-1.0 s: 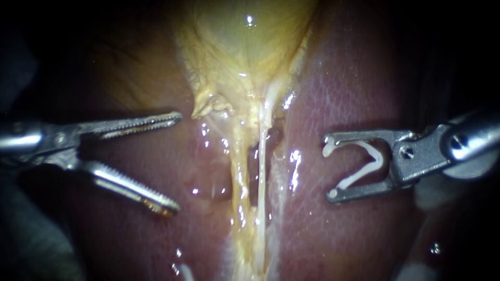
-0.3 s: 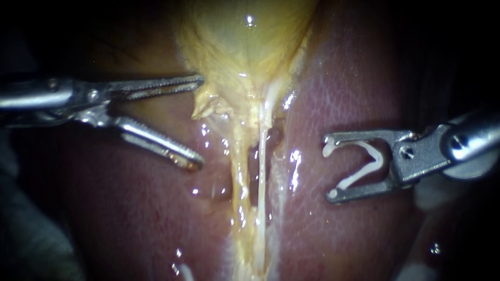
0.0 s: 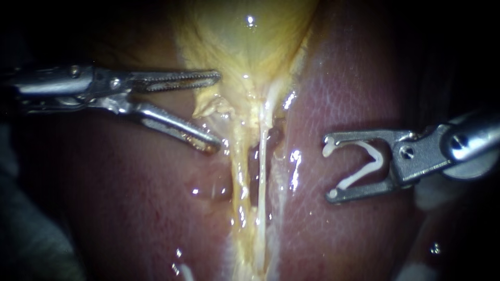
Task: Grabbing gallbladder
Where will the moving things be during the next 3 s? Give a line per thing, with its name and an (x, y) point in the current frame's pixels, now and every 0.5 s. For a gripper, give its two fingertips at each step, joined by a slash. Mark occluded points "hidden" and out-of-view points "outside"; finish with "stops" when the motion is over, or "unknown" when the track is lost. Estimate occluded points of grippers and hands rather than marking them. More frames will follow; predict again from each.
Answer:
left gripper: (220, 76)/(221, 147) (225, 81)/(227, 133) (223, 71)/(224, 119) (226, 86)/(227, 111) (227, 93)/(227, 104) (220, 88)/(219, 99) (213, 83)/(210, 95)

